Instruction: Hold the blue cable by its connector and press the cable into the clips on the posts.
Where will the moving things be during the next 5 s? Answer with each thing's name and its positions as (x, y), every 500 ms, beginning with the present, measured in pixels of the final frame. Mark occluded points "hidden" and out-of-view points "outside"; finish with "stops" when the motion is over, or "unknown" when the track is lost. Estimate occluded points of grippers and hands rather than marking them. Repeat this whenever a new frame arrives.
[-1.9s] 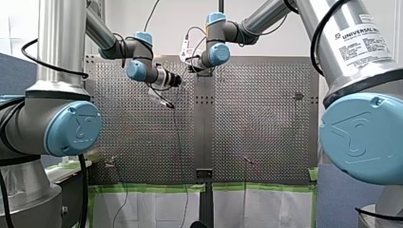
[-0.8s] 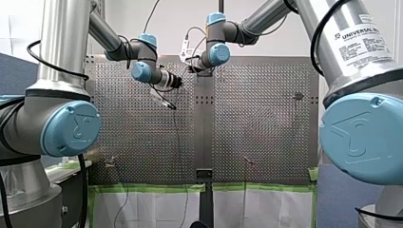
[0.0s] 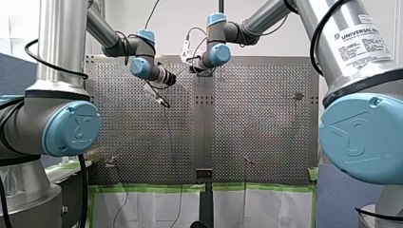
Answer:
blue cable: (176, 173) (169, 171) (162, 169) (159, 165) (154, 162) (149, 160) (144, 157) (141, 156) (140, 156) stops
robot's left gripper: (173, 80) (163, 75) (157, 73) (148, 69) (144, 69) (138, 66) (130, 62) (129, 62) (128, 60) (128, 62) (128, 64)
robot's right gripper: (192, 67) (191, 70) (191, 71) (185, 71) (180, 70) (179, 65) (178, 62) (177, 62) (178, 62) (178, 63) (176, 68)

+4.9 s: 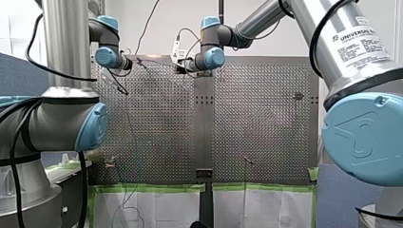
robot's left gripper: (128, 64) (127, 63) (128, 65) (130, 66) (132, 66) (130, 66) (130, 66) (129, 67) (127, 69) (127, 73) (130, 75)
robot's right gripper: (177, 68) (176, 66) (181, 65) (185, 66) (192, 66) (195, 65) (194, 72) (194, 66) (193, 63) stops

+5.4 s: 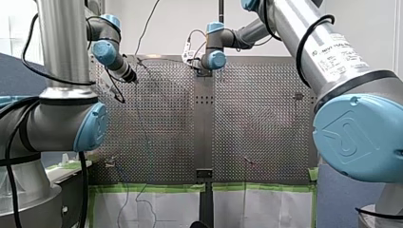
blue cable: (149, 151) (140, 147) (144, 149) stops
robot's left gripper: (132, 78) (136, 57) (133, 59) (128, 63) (132, 60) (133, 57) (135, 57) (136, 57) (136, 57) (136, 58) (139, 58)

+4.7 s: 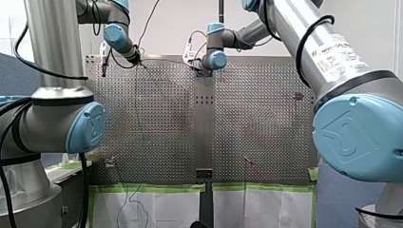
robot's left gripper: (136, 58) (143, 59) (153, 57) (156, 59) (156, 63) (155, 59) (155, 63) (154, 63) (154, 62) (157, 62) (159, 68)
robot's right gripper: (192, 65) (193, 65) (193, 65) (193, 65) (193, 65) (193, 65) (193, 66) (193, 66) (193, 66) (193, 69) (192, 76)

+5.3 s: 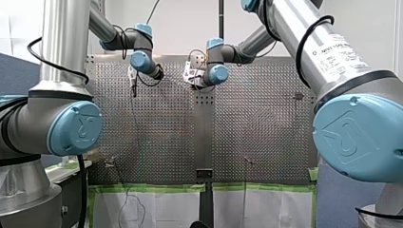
blue cable: (139, 152) (139, 155) (141, 158) (147, 160) (151, 162) (154, 163) (161, 163) (166, 161) (167, 157) (166, 154) (165, 150)
robot's left gripper: (160, 74) (165, 91) (168, 97) (173, 113) (178, 120) (186, 130) (191, 143) (198, 153) (208, 159) (218, 160) (227, 165)
robot's right gripper: (193, 85) (195, 99) (198, 109) (206, 117) (212, 126) (221, 151) (232, 162) (242, 161) (254, 161) (266, 162) (272, 165)

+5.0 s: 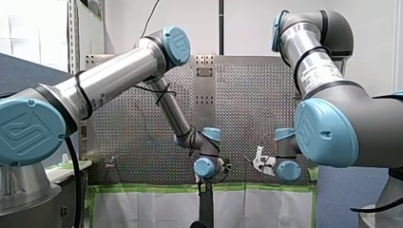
blue cable: (165, 150) (167, 149) (171, 147) (175, 146) (178, 146) (179, 146) stops
robot's left gripper: (227, 165) (227, 170) (227, 169) (231, 173) (237, 166) (239, 162) (238, 169) (236, 163) (235, 160) (236, 160) (234, 166)
robot's right gripper: (272, 165) (274, 171) (280, 165) (288, 165) (287, 164) (287, 167) (287, 166) (287, 170) (286, 168) stops

